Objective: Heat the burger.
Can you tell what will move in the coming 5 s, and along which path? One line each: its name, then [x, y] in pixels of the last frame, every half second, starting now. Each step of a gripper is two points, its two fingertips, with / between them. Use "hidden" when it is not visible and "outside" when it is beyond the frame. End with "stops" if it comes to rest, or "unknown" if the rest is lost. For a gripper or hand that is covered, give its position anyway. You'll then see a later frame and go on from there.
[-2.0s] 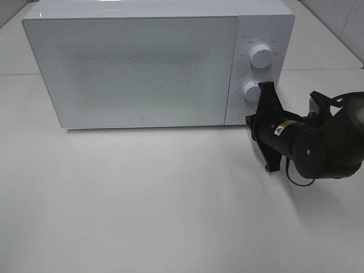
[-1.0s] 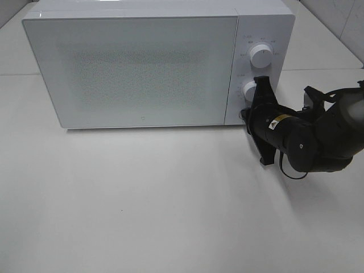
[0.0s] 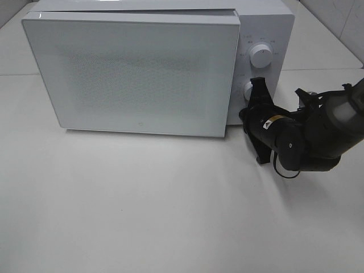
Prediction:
white microwave door: [136, 77] [112, 101] [90, 122] [84, 123] stops
right gripper: [241, 115]/[241, 113] [242, 115]/[242, 112] [243, 114]/[243, 111] [248, 118]/[249, 115] [256, 125]/[256, 121] [262, 140]/[268, 133] [238, 170]/[258, 135] [230, 165]/[241, 116] [190, 137]/[196, 90] [171, 127]/[176, 82] [160, 122]/[165, 78]

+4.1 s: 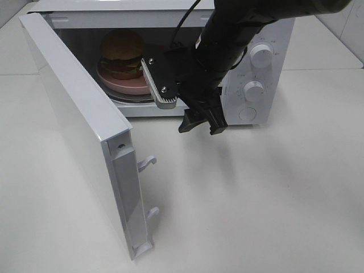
right gripper: [180, 131]/[185, 85] [169, 126]/[174, 81] [158, 121]/[162, 77] [149, 116]/[152, 74] [147, 115]/[150, 72] [143, 112]/[146, 70] [141, 109]/[144, 68] [140, 107]/[142, 67] [144, 108]/[146, 67] [147, 108]/[149, 68] [149, 110]/[151, 74]

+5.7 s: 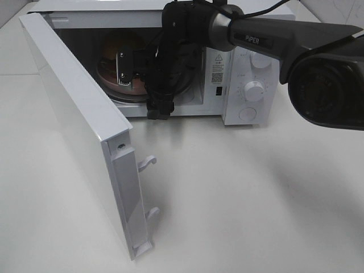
pink plate: [140, 70] [146, 73] [154, 76] [155, 78] [154, 76] [152, 78] [158, 84] [178, 89] [203, 94] [241, 96] [262, 98]
burger: [124, 55] [133, 56] [141, 58] [141, 60] [140, 58] [136, 59] [140, 64] [158, 69] [181, 74] [220, 74] [243, 65]
right gripper: [149, 110]/[151, 76] [149, 97]/[150, 90] [154, 101]/[155, 94] [157, 105]/[157, 99] [158, 106]/[159, 99] [165, 110]/[165, 103] [181, 119]/[181, 113] [206, 128]/[206, 121] [234, 135]/[234, 128] [270, 142]/[270, 134] [283, 146]/[281, 130]

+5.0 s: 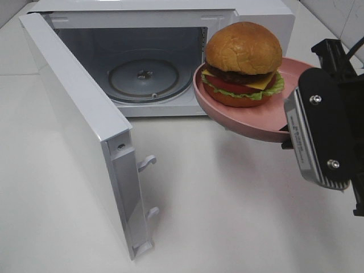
pink plate: [262, 98] [301, 117] [348, 134] hidden hidden hidden hidden hidden hidden hidden hidden
burger: [243, 65] [278, 81] [325, 98] hidden hidden hidden hidden hidden hidden hidden hidden
right gripper: [283, 146]/[281, 130] [321, 169]/[319, 152] [357, 189]/[358, 171] outside outside outside outside outside outside outside outside

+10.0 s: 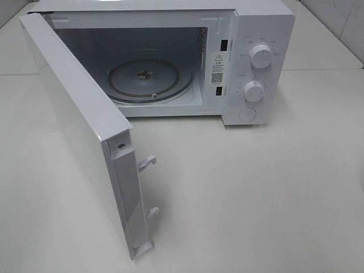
white microwave door: [84, 123] [84, 123] [84, 123] [84, 123] [84, 123] [91, 120] [123, 103] [134, 88] [136, 80] [137, 76] [138, 73]
left gripper: outside outside outside outside outside [41, 65]/[44, 70] [57, 76]/[60, 80] [78, 76]/[82, 81] [91, 62]/[94, 66] [112, 59]/[115, 63] [135, 60]/[139, 64]

